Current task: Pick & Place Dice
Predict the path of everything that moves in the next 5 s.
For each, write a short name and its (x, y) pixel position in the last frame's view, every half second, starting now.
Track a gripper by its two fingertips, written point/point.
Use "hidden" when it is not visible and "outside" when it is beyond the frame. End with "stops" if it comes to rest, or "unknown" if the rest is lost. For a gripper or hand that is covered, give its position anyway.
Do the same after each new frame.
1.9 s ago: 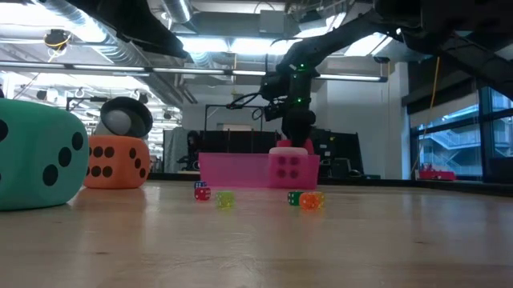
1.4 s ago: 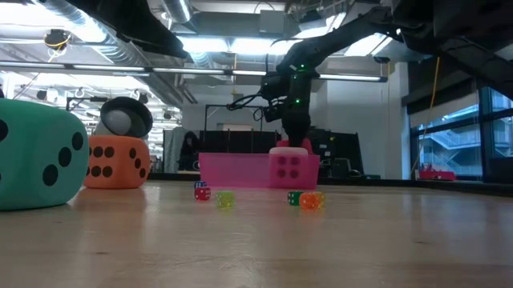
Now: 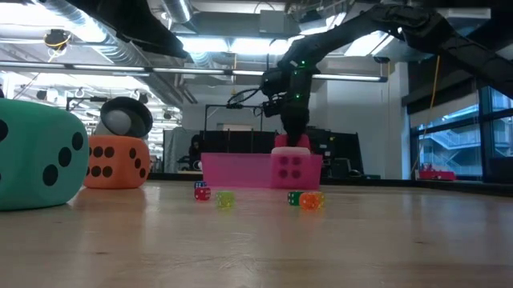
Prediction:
large red foam die: (293, 150) (270, 139) (266, 137) (261, 136) (257, 136) (255, 146) (255, 151) (255, 152) (245, 149) stops
robot's right gripper: (289, 151)/(290, 153) (267, 137)/(269, 140) (251, 133)/(251, 136) (247, 127)/(248, 136) (255, 134)/(258, 140) (251, 147)/(254, 156) (251, 149)/(255, 156) (253, 149)/(255, 156) (243, 147)/(248, 153) (233, 141)/(235, 148) (241, 143)/(243, 152)

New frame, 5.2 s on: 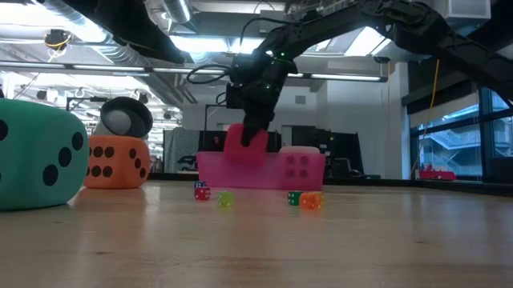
large red foam die: (245, 145) (246, 140) (248, 134) (237, 130) (238, 136) (239, 136) (252, 136) (249, 127) (235, 124) (232, 125) (248, 130)
robot's left gripper: (182, 62)/(181, 57) (197, 87)/(201, 88) (214, 91)/(220, 87) (225, 102)/(230, 98) (229, 123)/(233, 121) (232, 130)/(235, 129) (229, 133)/(229, 133) (226, 128)/(227, 128) (234, 89)/(235, 88) (234, 128)/(234, 128) (234, 124)/(234, 123)
robot's right gripper: (242, 143)/(242, 152) (244, 146)/(241, 151) (247, 133)/(242, 140) (237, 128)/(230, 136) (235, 130)/(230, 136) (235, 129)/(229, 134) (244, 131)/(238, 137) (239, 126)/(234, 132) (226, 120)/(221, 126) (220, 118)/(216, 123) (238, 126)/(233, 132)

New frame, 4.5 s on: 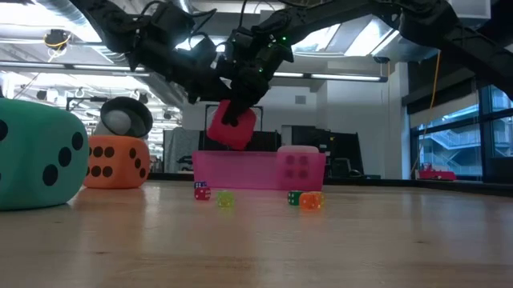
large red foam die: (232, 125) (248, 130) (247, 128) (247, 126) (245, 124) (240, 122) (235, 121) (235, 120) (238, 121) (235, 118) (234, 112)
robot's left gripper: (234, 128)/(234, 128) (234, 124)/(234, 123) (220, 98)/(220, 97) (206, 58)/(206, 57) (200, 67)/(200, 66) stops
robot's right gripper: (220, 118)/(216, 123) (238, 126)/(233, 132) (233, 124)/(231, 127) (240, 125)/(237, 131) (235, 124)/(233, 130) (227, 121)/(229, 127) (220, 119)/(229, 125) (218, 118)/(228, 124) (221, 121)/(233, 125) (218, 117)/(230, 123) (219, 112)/(231, 115)

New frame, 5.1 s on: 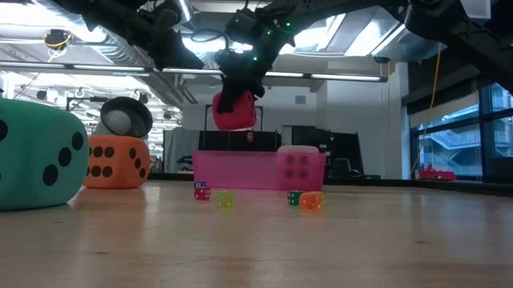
large red foam die: (234, 110) (236, 111) (237, 112) (236, 112) (230, 108) (230, 107) (237, 113) (234, 114) (231, 107) (233, 97) (235, 87)
robot's left gripper: (200, 66)/(201, 65) (200, 66)/(201, 65) (200, 66)/(201, 65) (200, 66)/(201, 65) (200, 66)/(201, 65) (199, 67)/(200, 67) (203, 73)/(203, 72) (222, 96)/(223, 95) (221, 120)/(222, 120) (216, 81)/(216, 80) (224, 68)/(224, 67)
robot's right gripper: (218, 111)/(230, 114) (217, 110)/(227, 115) (223, 114)/(232, 117) (222, 114)/(233, 117) (211, 106)/(223, 110) (218, 111)/(226, 113) (229, 117)/(232, 119) (218, 109)/(223, 114) (220, 103)/(225, 107) (233, 98)/(237, 104) (219, 86)/(223, 96)

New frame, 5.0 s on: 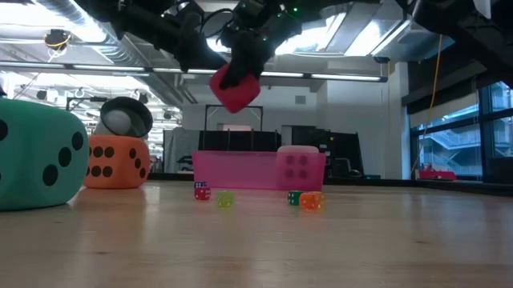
large red foam die: (235, 87) (224, 80) (224, 87) (225, 90) (222, 88) (223, 91) (227, 95) (235, 100) (246, 88) (241, 88) (233, 91)
robot's left gripper: (224, 68)/(224, 67) (229, 63)/(230, 62) (236, 91)/(236, 90) (237, 112)/(237, 112) (237, 116)/(237, 115) (241, 124)/(241, 123) (243, 118)/(243, 117) (248, 111)/(248, 110) (240, 79)/(240, 78) (238, 55)/(238, 53) (238, 43)/(238, 41)
robot's right gripper: (219, 86)/(223, 96) (208, 70)/(209, 85) (211, 76)/(212, 90) (213, 78)/(216, 90) (209, 74)/(213, 87) (213, 80)/(218, 91) (217, 86)/(223, 96) (222, 92)/(229, 100) (238, 77)/(242, 87) (229, 78)/(233, 91) (213, 62)/(217, 78)

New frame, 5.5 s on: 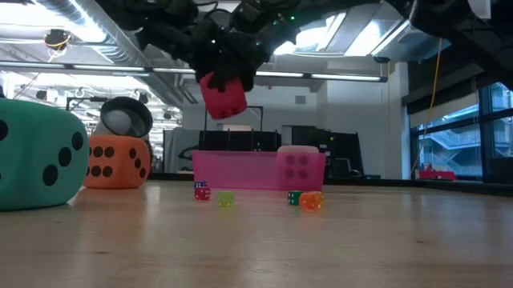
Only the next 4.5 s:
large red foam die: (224, 94) (226, 90) (229, 88) (233, 85) (234, 86) (217, 89) (133, 144) (114, 157) stops
robot's left gripper: (244, 67)/(244, 65) (241, 67)/(241, 65) (238, 68)/(238, 65) (245, 93)/(244, 90) (246, 92)/(245, 89) (230, 122)/(229, 118) (236, 78)/(236, 75) (224, 29)/(224, 27) (204, 14)/(204, 12) (189, 17)/(189, 15)
robot's right gripper: (207, 85)/(213, 99) (215, 80)/(212, 96) (218, 67)/(214, 85) (226, 68)/(225, 85) (231, 73)/(230, 89) (239, 54)/(242, 67) (248, 76)/(256, 86) (242, 45)/(247, 59) outside/(262, 6) outside/(285, 8)

